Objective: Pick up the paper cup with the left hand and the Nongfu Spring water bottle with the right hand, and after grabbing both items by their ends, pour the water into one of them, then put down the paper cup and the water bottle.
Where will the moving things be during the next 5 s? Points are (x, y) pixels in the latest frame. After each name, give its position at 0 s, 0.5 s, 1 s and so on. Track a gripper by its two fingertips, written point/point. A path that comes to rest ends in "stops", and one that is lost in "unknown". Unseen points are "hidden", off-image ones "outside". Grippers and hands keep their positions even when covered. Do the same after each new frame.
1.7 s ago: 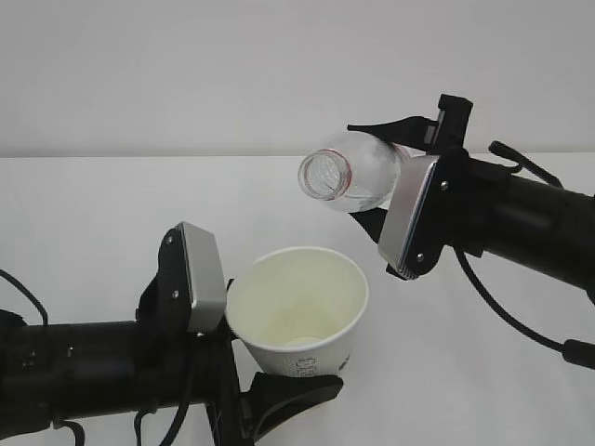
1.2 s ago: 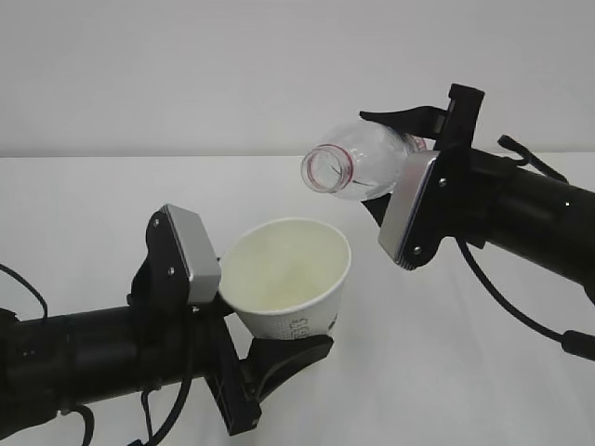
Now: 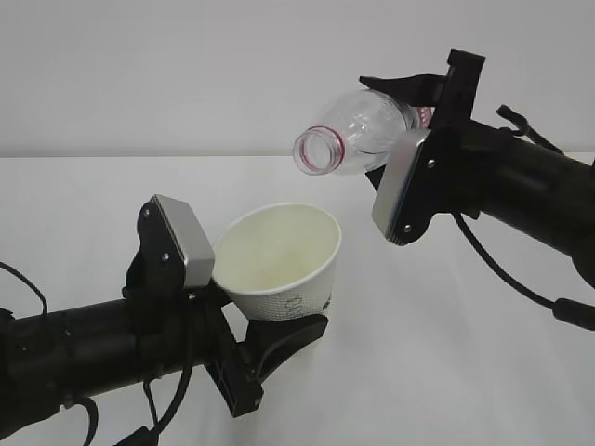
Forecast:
white paper cup: (280, 267) (280, 269) (282, 272) (282, 272) (281, 269) (281, 269) (281, 270) (283, 274) stops
clear water bottle with red label: (366, 130) (365, 132) (363, 130) (363, 128) (363, 128) (363, 129) (362, 129) (362, 129) (361, 128) (360, 122) (358, 114)
robot's right gripper: (350, 140)/(365, 85) (351, 139)/(363, 85) (352, 136)/(361, 83) (353, 134)/(360, 81) (353, 134)/(360, 81) (353, 134)/(360, 81) (353, 135)/(360, 81) (353, 135)/(360, 81) (353, 135)/(359, 82) (351, 124)/(358, 70) (350, 119)/(357, 65)

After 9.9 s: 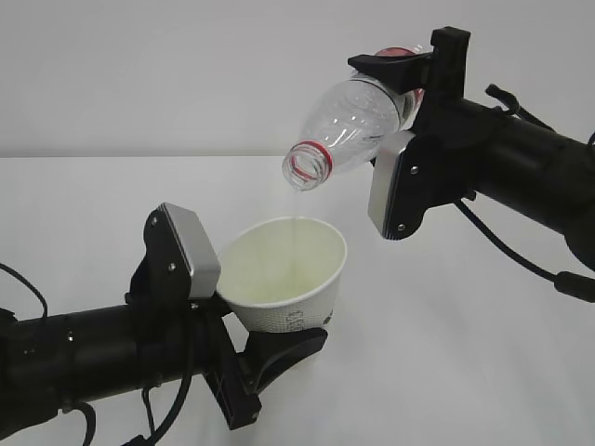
clear water bottle with red label: (357, 115) (355, 108) (354, 101) (354, 99) (354, 104) (355, 108) (356, 111) (356, 109) (356, 107) (357, 113) (357, 114)
robot's right gripper: (349, 120)/(356, 66) (348, 114)/(355, 59) (346, 107)/(354, 51) (346, 105)/(353, 49) (347, 111)/(353, 56) (348, 116)/(354, 61) (349, 119)/(354, 65) (349, 119)/(354, 65) (351, 107)/(354, 52) (352, 114)/(350, 61) (352, 115)/(350, 62)

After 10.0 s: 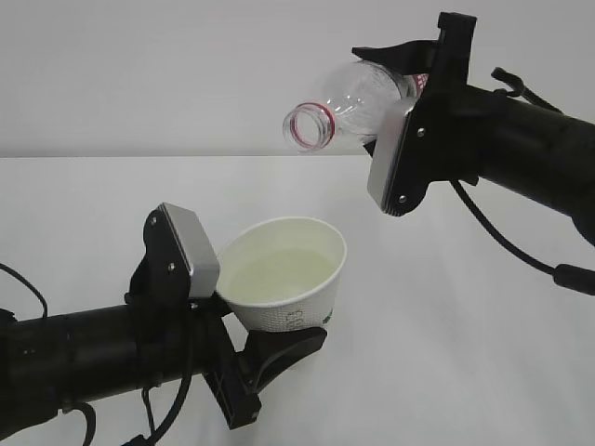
white paper cup: (284, 279) (282, 276) (280, 274) (280, 273) (280, 272) (280, 271) (280, 269) stops
clear water bottle with red label: (362, 100) (363, 94) (369, 82) (377, 72) (382, 65) (388, 57) (391, 62) (395, 69) (396, 74) (401, 79) (416, 85)
robot's left gripper: (284, 283)/(312, 323) (283, 281)/(310, 319) (281, 279)/(309, 317) (281, 279)/(309, 316) (281, 278)/(309, 316) (282, 276)/(310, 314) (282, 275)/(311, 313) (282, 275)/(311, 313) stops
robot's right gripper: (347, 116)/(358, 59) (344, 116)/(361, 59) (345, 112)/(369, 57) (353, 100)/(385, 51) (352, 98)/(388, 53) (351, 96)/(389, 56) (350, 94)/(390, 58) (350, 90)/(390, 61) (349, 85)/(391, 66) (358, 95)/(400, 75) (372, 96)/(415, 79)

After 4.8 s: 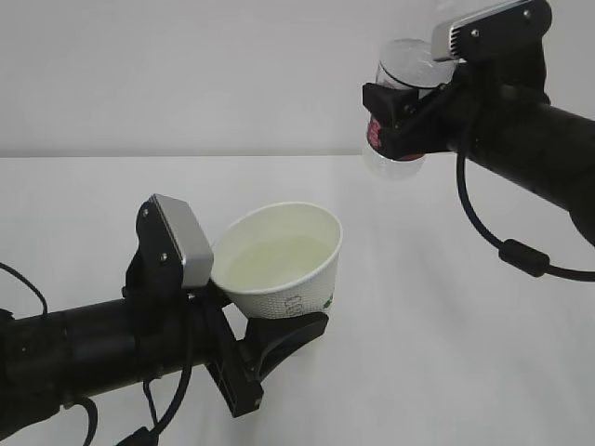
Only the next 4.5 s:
white paper cup: (280, 265) (280, 265) (277, 260) (275, 256) (269, 248) (245, 232) (205, 210) (164, 187) (112, 170) (61, 161)
clear water bottle with red label: (413, 85) (424, 84) (483, 83) (532, 87) (539, 90) stops
robot's left gripper: (284, 270)/(313, 308) (284, 270)/(312, 308) (281, 267)/(310, 303) (279, 265)/(309, 300) (276, 262)/(306, 295) (260, 246)/(293, 275) (214, 220)/(247, 242) (165, 203)/(200, 219) (110, 187)/(146, 198) (59, 181)/(98, 189)
robot's right gripper: (369, 98)/(411, 80) (380, 93)/(423, 77) (444, 80)/(489, 69) (497, 84)/(544, 75) (505, 86)/(553, 79) (504, 92)/(552, 84) stops

